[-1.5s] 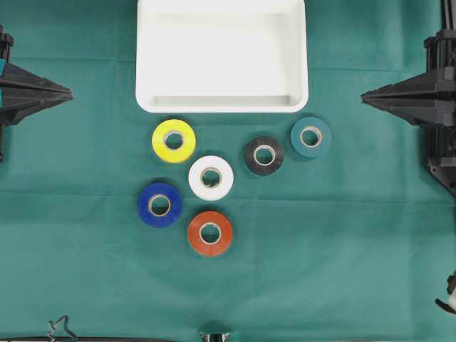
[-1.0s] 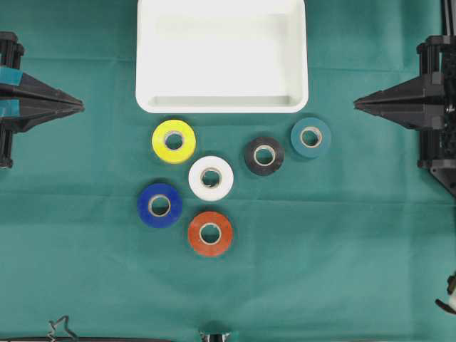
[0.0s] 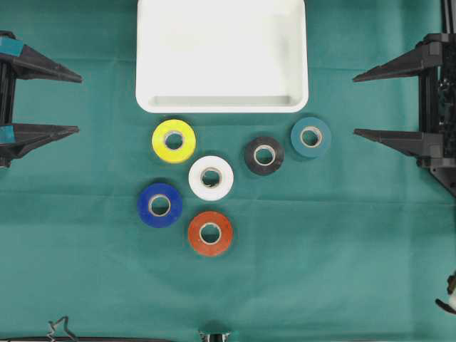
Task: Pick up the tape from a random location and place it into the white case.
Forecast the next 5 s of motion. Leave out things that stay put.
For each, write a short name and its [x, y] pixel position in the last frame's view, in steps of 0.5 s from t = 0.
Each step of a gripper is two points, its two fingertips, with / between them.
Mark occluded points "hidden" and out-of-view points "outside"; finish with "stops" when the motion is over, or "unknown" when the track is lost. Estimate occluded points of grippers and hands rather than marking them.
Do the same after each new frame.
robot's left gripper: [84, 76]/[78, 140] [84, 98]/[72, 162] [78, 150]/[51, 213] [101, 159]/[76, 222] [182, 187]/[158, 252] [221, 202]/[199, 267] [219, 204]/[198, 266] [206, 203]/[186, 262] [211, 205]/[189, 264] stops
robot's right gripper: [361, 138]/[357, 74] [359, 139]/[355, 75] [357, 139]/[354, 76] [357, 139]/[353, 76] [356, 139]/[353, 76] [355, 139]/[351, 76] [355, 139]/[351, 76] [352, 140]/[349, 77] stops

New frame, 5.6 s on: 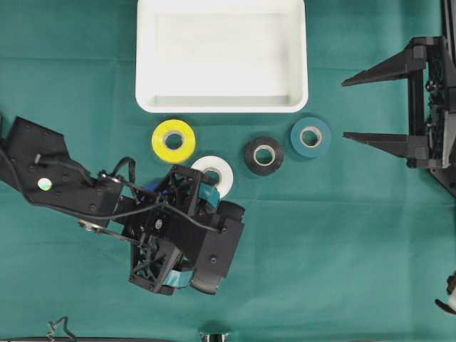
red tape roll: hidden hidden [210, 234] [209, 233] [207, 232] [207, 232] [208, 231] [208, 231] [204, 228] stops
robot's left gripper: [216, 217]/[195, 271] [218, 224]/[198, 273] [217, 231]/[196, 274] [212, 229]/[192, 270] [205, 243]/[200, 254] [205, 243]/[200, 254] [207, 244]/[202, 255] [206, 245]/[199, 259] [199, 244]/[191, 259] stops
robot's right gripper: [349, 141]/[345, 79] [346, 142]/[342, 80] [344, 143]/[341, 83] [342, 144]/[339, 84] stops

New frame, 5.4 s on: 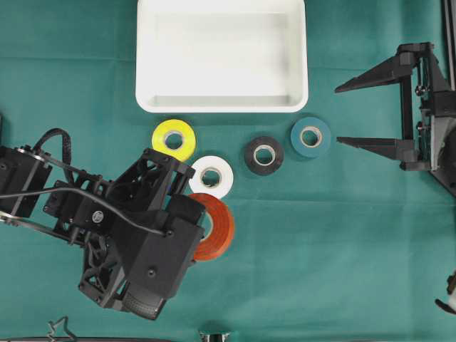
red tape roll: [201, 227] [207, 144] [213, 60] [216, 21] [218, 11] [219, 9] [220, 18] [220, 27] [217, 43] [216, 47] [215, 51]
robot's left gripper: [197, 242]/[190, 258] [212, 170]/[208, 185] [220, 66]/[220, 81] [212, 8]/[214, 22] [220, 12]/[223, 26] [222, 13]/[225, 27] [222, 13]/[225, 27] [222, 37]/[224, 49] [222, 50]/[225, 61] [222, 54]/[224, 65] [218, 40]/[227, 78]

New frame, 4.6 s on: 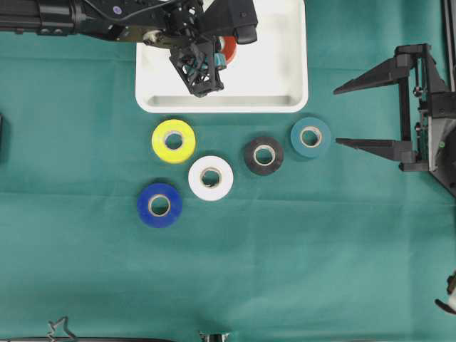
robot's left gripper: [221, 54]/[224, 65] [218, 37]/[228, 80] [219, 34]/[229, 77] [226, 6]/[236, 58] [228, 10]/[236, 64] [233, 68]/[233, 123] [181, 62]/[181, 120] [102, 58]/[102, 119] [78, 73]/[77, 129] stops
robot's right gripper: [340, 146]/[337, 87] [340, 146]/[336, 87] [340, 146]/[336, 87] [341, 146]/[337, 87] [341, 146]/[337, 86] [341, 146]/[337, 86] [341, 146]/[337, 86] [341, 146]/[337, 86] [341, 146]/[337, 87] [340, 146]/[337, 87] [347, 173]/[337, 115]

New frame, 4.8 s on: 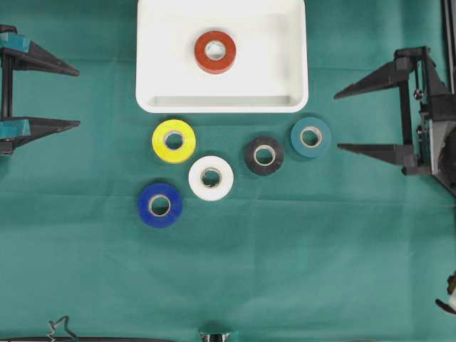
robot's right gripper: [342, 153]/[337, 94] [349, 177]/[338, 119] [334, 180]/[323, 121] [271, 189]/[260, 129] [219, 199]/[209, 141] [221, 200]/[215, 144] [225, 200]/[221, 147] [224, 200]/[220, 146] [224, 200]/[220, 146] [219, 204]/[216, 153] [216, 210]/[213, 163]

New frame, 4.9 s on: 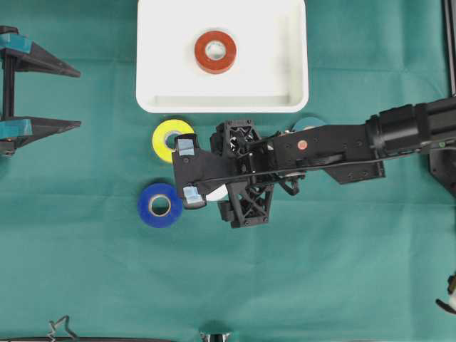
white tape roll: [211, 178] [211, 178] [211, 178] [211, 175] [211, 173] [214, 159] [222, 145] hidden hidden hidden hidden
robot's right gripper: [216, 209]/[213, 162] [213, 212]/[210, 167] [211, 212]/[209, 174] [209, 202]/[208, 184] [210, 201]/[209, 183] [213, 192]/[212, 171] [227, 174]/[225, 151] [231, 166]/[230, 142] [232, 165]/[230, 141] [231, 165]/[230, 141] [226, 126]/[227, 102]

